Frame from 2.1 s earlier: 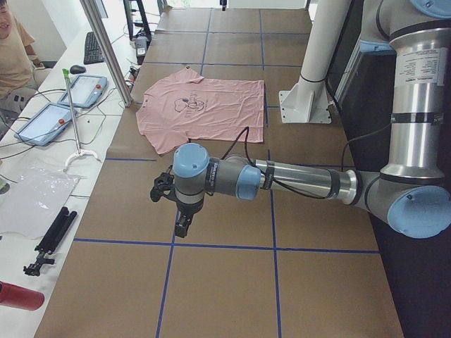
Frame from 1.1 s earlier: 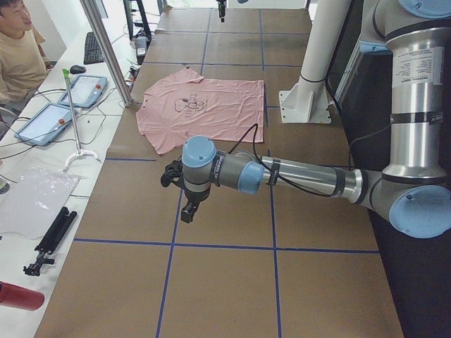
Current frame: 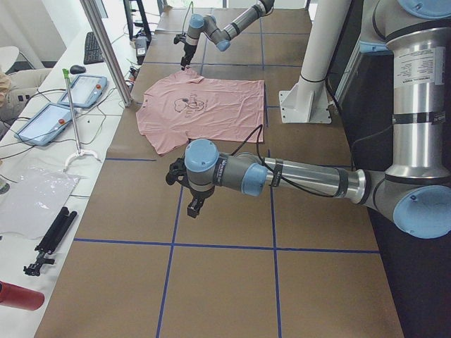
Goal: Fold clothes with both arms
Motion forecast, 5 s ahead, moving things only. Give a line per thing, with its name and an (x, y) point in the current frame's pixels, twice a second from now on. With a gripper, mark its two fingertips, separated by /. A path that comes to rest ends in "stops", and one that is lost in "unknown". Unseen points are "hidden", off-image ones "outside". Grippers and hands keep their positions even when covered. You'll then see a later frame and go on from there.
robot's left gripper: (197, 213)/(209, 191) (196, 212)/(208, 191) (196, 210)/(208, 189) (196, 207)/(208, 186) (195, 204)/(207, 183) (182, 188)/(194, 167) (169, 150)/(175, 132) (157, 155)/(162, 141) (155, 157)/(159, 147) (159, 155)/(161, 149) (159, 146)/(159, 146)
robot's right gripper: (183, 71)/(188, 66) (184, 72)/(188, 67) (185, 71)/(185, 71) (181, 75)/(181, 75) (177, 84)/(178, 83) (178, 86)/(181, 82) (191, 69)/(195, 65) (202, 55)/(206, 52) stops

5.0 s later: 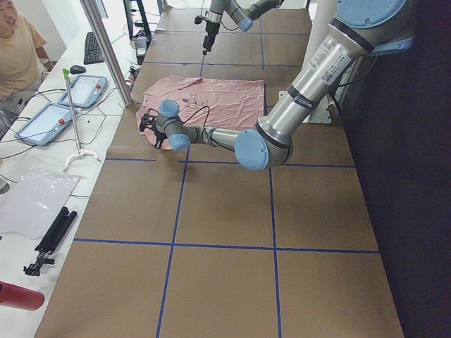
robot's left gripper: (159, 146)/(159, 146) (162, 126)/(162, 125) (162, 121)/(162, 121) (163, 120)/(163, 117) (178, 119)/(180, 106) (197, 115)/(198, 101) (203, 116)/(203, 103) (204, 116)/(204, 102) (205, 116)/(204, 102) (206, 116)/(205, 101) (226, 121)/(223, 107)
robot's right gripper: (204, 56)/(209, 53) (204, 56)/(209, 53) (205, 57)/(209, 54) (206, 58)/(210, 55) (219, 67)/(225, 64) (244, 74)/(250, 72) (257, 82)/(265, 79) (260, 85)/(267, 82) (260, 84)/(265, 82) stops

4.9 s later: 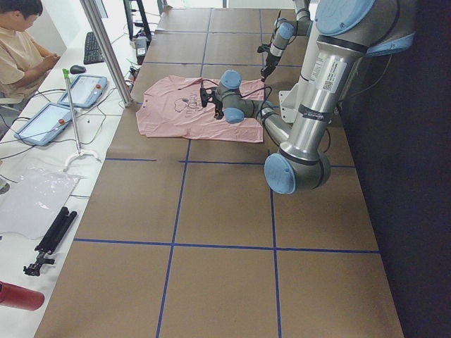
pink T-shirt: (201, 108) (201, 108) (201, 108) (201, 108) (201, 108) (201, 108) (202, 107) (204, 106) (214, 106) (207, 107) (201, 108)
robot's left gripper: (216, 117)/(214, 103) (250, 132)/(246, 118) (264, 140)/(258, 128) (266, 142)/(261, 131) (266, 144)/(261, 135) (264, 142)/(262, 138) (263, 138)/(263, 138) (270, 120)/(270, 120) (281, 108)/(281, 108) (255, 108)/(255, 108) (224, 113)/(224, 112)
robot's right gripper: (263, 82)/(263, 82) (263, 81)/(263, 81) (263, 81)/(264, 81) (264, 81)/(264, 81) (264, 81)/(264, 81) (264, 81)/(264, 81) (264, 80)/(264, 80) (269, 76)/(270, 76) (271, 66)/(271, 66) (243, 61)/(244, 61) (217, 57)/(217, 57)

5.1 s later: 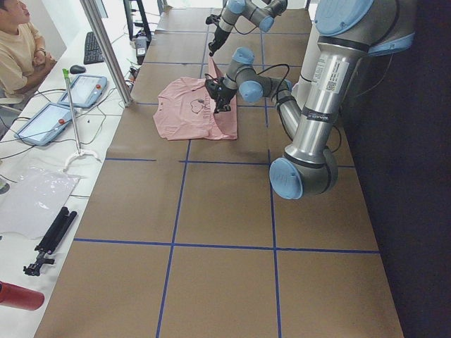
robot's left gripper: (217, 113)/(217, 113) (194, 112)/(194, 112) (181, 115)/(180, 114) (174, 121)/(174, 121) (170, 128)/(170, 128) (169, 131)/(169, 131) (168, 132)/(168, 131) (170, 133)/(169, 131) (170, 132)/(169, 129) (173, 131)/(172, 128) (175, 130)/(174, 127)
robot's right gripper: (211, 57)/(212, 57) (192, 58)/(192, 58) (180, 61)/(180, 61) (177, 69)/(178, 69) (177, 74)/(178, 74) (177, 75)/(177, 75) (174, 72)/(174, 72) (174, 73)/(175, 73) (174, 74)/(177, 72) (202, 78)/(206, 76) (216, 79)/(221, 75)

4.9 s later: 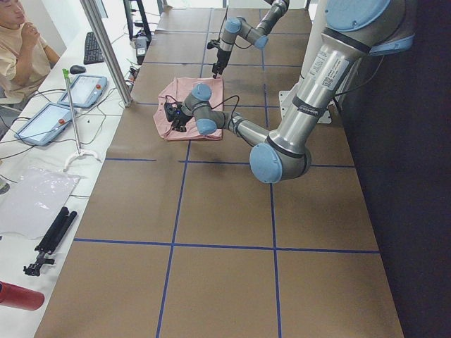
pink T-shirt: (190, 109) (190, 109) (192, 108) (197, 105) (202, 102) (217, 98) (235, 93) (246, 90) stops
robot's left gripper: (174, 130)/(173, 127) (175, 130)/(174, 126) (175, 130)/(174, 126) (175, 130)/(174, 126) (175, 128)/(174, 124) (176, 123)/(175, 120) (188, 108)/(187, 105) (204, 106)/(202, 102) (235, 120)/(231, 111) (247, 121)/(243, 114) (249, 124)/(245, 117)
robot's right gripper: (214, 79)/(219, 76) (217, 80)/(223, 76) (219, 82)/(224, 78) (222, 80)/(222, 80) (231, 74)/(231, 74) (267, 69)/(267, 69) (291, 71)/(292, 70) (281, 70)/(285, 66) (241, 61)/(248, 59) (229, 56)/(236, 55) (228, 59)/(235, 58)

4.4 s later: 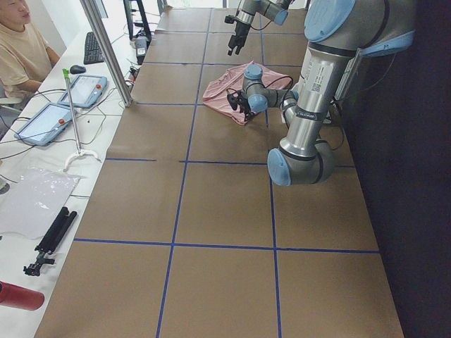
pink T-shirt: (246, 90) (246, 90) (246, 90) (245, 90) (242, 92) (231, 98) (218, 106) (204, 114) stops
robot's left gripper: (246, 121)/(242, 113) (249, 124)/(245, 116) (247, 124)/(243, 118) (245, 125)/(243, 120) (236, 121)/(236, 121) (213, 120)/(213, 120) (163, 127)/(163, 127) (171, 108)/(169, 103) (182, 103)/(180, 98) (184, 105)/(182, 99) (185, 107)/(183, 101)
robot's right gripper: (229, 56)/(236, 55) (228, 59)/(235, 57) (227, 60)/(234, 58) (227, 60)/(234, 58) (227, 61)/(234, 59) (227, 61)/(234, 59) (227, 60)/(234, 59) (234, 72)/(240, 70) (234, 92)/(241, 89) (234, 96)/(240, 93) (235, 97)/(238, 95)

